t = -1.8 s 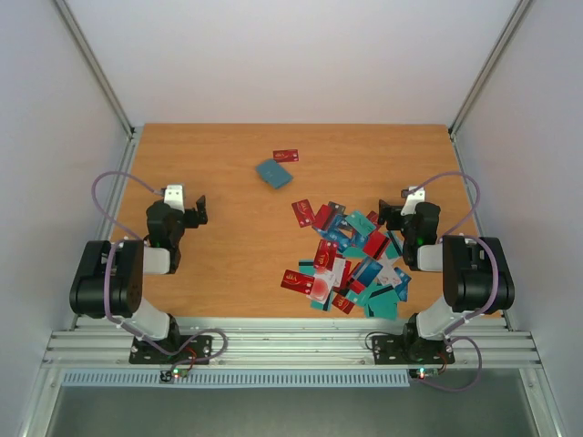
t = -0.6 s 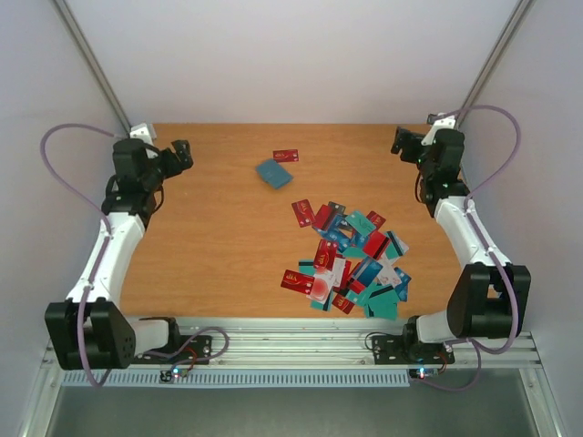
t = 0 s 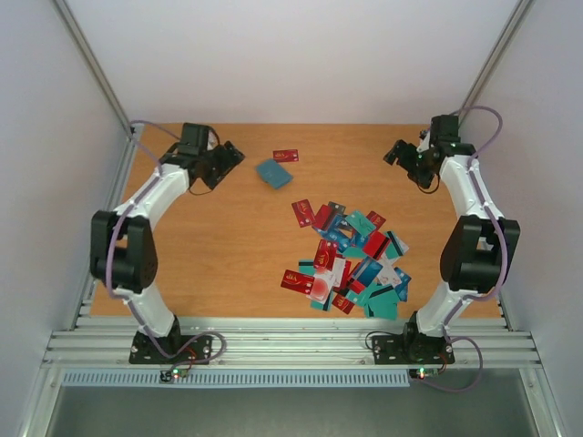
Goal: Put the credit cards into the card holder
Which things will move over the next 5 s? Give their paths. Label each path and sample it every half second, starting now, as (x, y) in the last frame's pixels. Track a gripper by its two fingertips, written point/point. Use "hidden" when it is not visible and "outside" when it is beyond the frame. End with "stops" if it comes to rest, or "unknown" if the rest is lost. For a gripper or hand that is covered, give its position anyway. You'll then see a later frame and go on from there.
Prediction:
blue card holder: (274, 174) (274, 174) (275, 174) (276, 174) (273, 171) (268, 182) (265, 191) (266, 189) (266, 188) (264, 178) (261, 166)
robot's left gripper: (225, 175)/(243, 156) (256, 191)/(267, 176) (261, 182)/(268, 173) (267, 174)/(267, 173) (262, 169)/(263, 168) (255, 179)/(256, 178) (253, 192)/(254, 191) (254, 193)/(255, 192) (253, 187)/(254, 186) (242, 196)/(252, 189) (253, 184)/(256, 180)
robot's right gripper: (386, 158)/(411, 176) (382, 174)/(406, 192) (382, 174)/(406, 193) (384, 176)/(409, 193) (360, 173)/(384, 188) (312, 183)/(330, 192) (303, 180)/(312, 190) (281, 192)/(281, 199) (269, 183)/(269, 185) (265, 167)/(265, 168) (262, 157)/(262, 158)

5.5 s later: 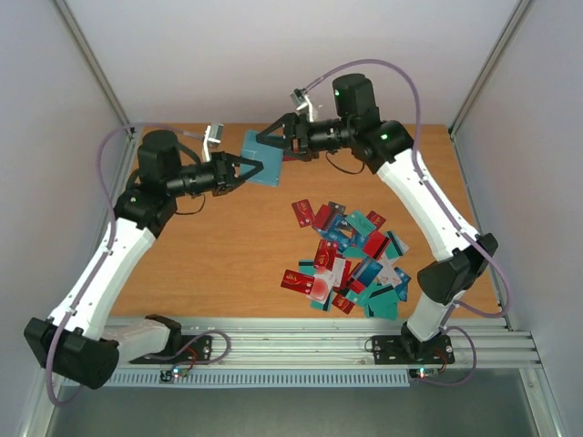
blue card holder: (261, 158) (236, 203) (231, 248) (234, 253) (236, 251) (240, 249) (244, 250) (243, 252) (243, 251) (246, 244) (251, 234)
robot's left gripper: (259, 167)/(260, 166) (229, 221)/(232, 222) (231, 246)/(234, 248) (231, 252)/(257, 261) (219, 246)/(246, 248) (225, 259)/(246, 255) (238, 267)/(257, 261) (223, 248)/(236, 243) (225, 261)/(234, 255) (239, 250)/(241, 249) (242, 236)/(243, 236)
robot's right gripper: (259, 139)/(272, 148) (311, 202)/(342, 201) (318, 213)/(348, 210) (316, 221)/(347, 218) (310, 221)/(338, 222) (309, 223)/(337, 224) (307, 225)/(336, 226) (303, 226)/(330, 227) (302, 227)/(327, 229) (304, 231)/(326, 231) (284, 235)/(302, 234)

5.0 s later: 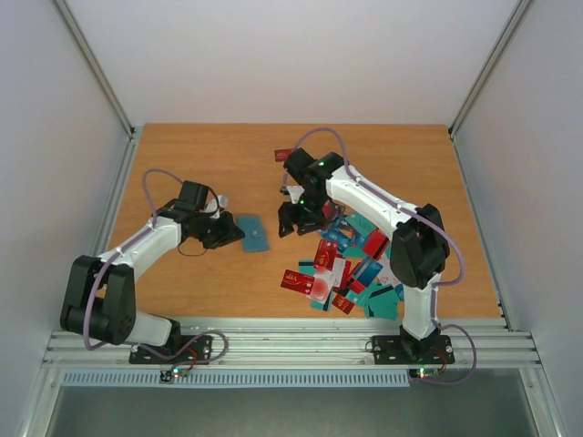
blue card holder: (251, 233) (264, 228) (271, 228) (272, 228) (274, 227) (272, 234) (270, 244) (267, 253) (265, 259) stops
robot's left gripper: (242, 236)/(244, 235) (255, 230)/(256, 230) (262, 228)/(263, 227) (265, 227)/(266, 227) (267, 226)/(268, 226) (264, 233)/(265, 232) (241, 255)/(258, 250) (240, 251)/(268, 250) (246, 252)/(277, 262) (243, 252)/(273, 267) (242, 252)/(272, 267)
robot's right gripper: (281, 235)/(299, 233) (269, 230)/(283, 229) (271, 229)/(282, 229) (276, 229)/(282, 228) (286, 229)/(287, 229) (295, 240)/(295, 240) (289, 245)/(289, 245) (295, 259)/(295, 259) stops

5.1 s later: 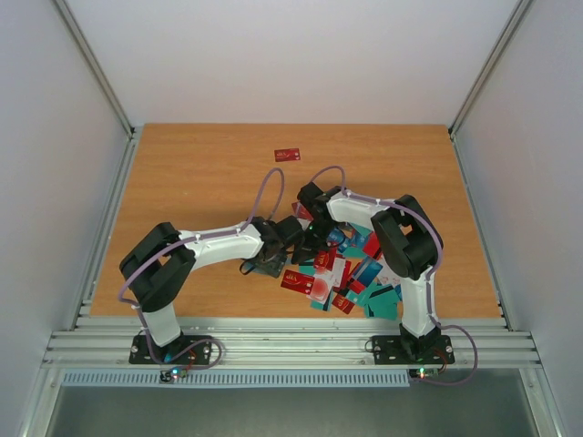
blue card holder: (266, 259) (266, 255) (265, 250) (263, 252) (263, 254) (263, 253) (262, 251) stops
robot's left gripper: (242, 251)/(271, 266) (235, 242)/(263, 253) (228, 240)/(257, 246) (229, 238)/(260, 240) (242, 238)/(273, 245) (241, 241)/(271, 253) (225, 231)/(251, 238) (228, 246)/(233, 246) (234, 242)/(237, 242) (234, 241)/(237, 241) (235, 247)/(238, 247)
robot's right gripper: (294, 262)/(294, 262) (294, 262)/(294, 262) (294, 261)/(294, 261) (293, 261)/(293, 261) (294, 258)/(295, 258) (295, 257)/(295, 257) (296, 256)/(297, 256) (292, 248)/(293, 248) (287, 238)/(299, 240) (277, 232)/(290, 237) (267, 249)/(279, 256)

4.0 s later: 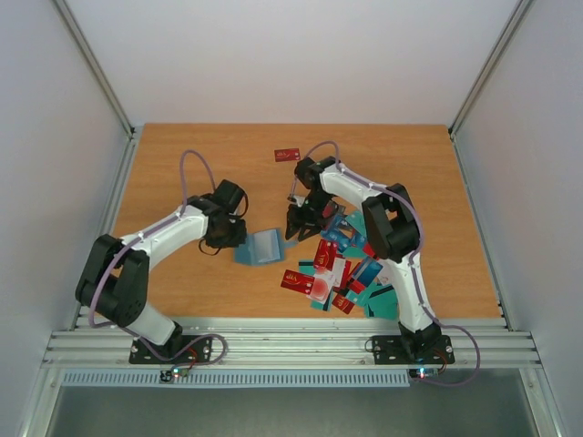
robot's left gripper: (235, 242)/(237, 242) (234, 241)/(237, 241) (236, 247)/(238, 247) (237, 247)/(239, 246) (238, 247)/(240, 246) (244, 244)/(246, 244) (249, 252)/(250, 252) (244, 251)/(246, 251) (235, 250)/(243, 247) (241, 244)/(252, 240) (255, 249)/(263, 246)
robot's right gripper: (287, 238)/(300, 240) (277, 232)/(289, 238) (267, 249)/(279, 257) (267, 250)/(278, 257) (265, 253)/(275, 259) (258, 250)/(267, 256) (248, 248)/(256, 255) (243, 246)/(251, 254) (241, 244)/(250, 251) (240, 241)/(250, 248) (243, 238)/(253, 245)

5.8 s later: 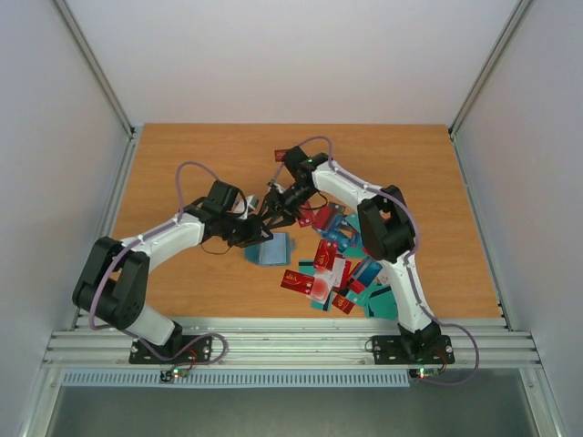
robot's left gripper: (266, 239)/(273, 237) (287, 239)/(295, 238) (294, 275)/(302, 278) (284, 293)/(291, 295) (291, 294)/(296, 295) (295, 291)/(300, 292) (284, 284)/(291, 286) (305, 273)/(312, 276) (313, 281)/(319, 283) (317, 283)/(323, 285) (319, 286)/(325, 287)
robot's right gripper: (257, 221)/(268, 227) (313, 227)/(326, 233) (319, 261)/(333, 269) (301, 253)/(314, 259) (300, 270)/(313, 274) (299, 279)/(311, 286) (304, 275)/(317, 280) (324, 285)/(338, 292) (322, 289)/(335, 298) (323, 290)/(328, 295) (323, 291)/(327, 294)

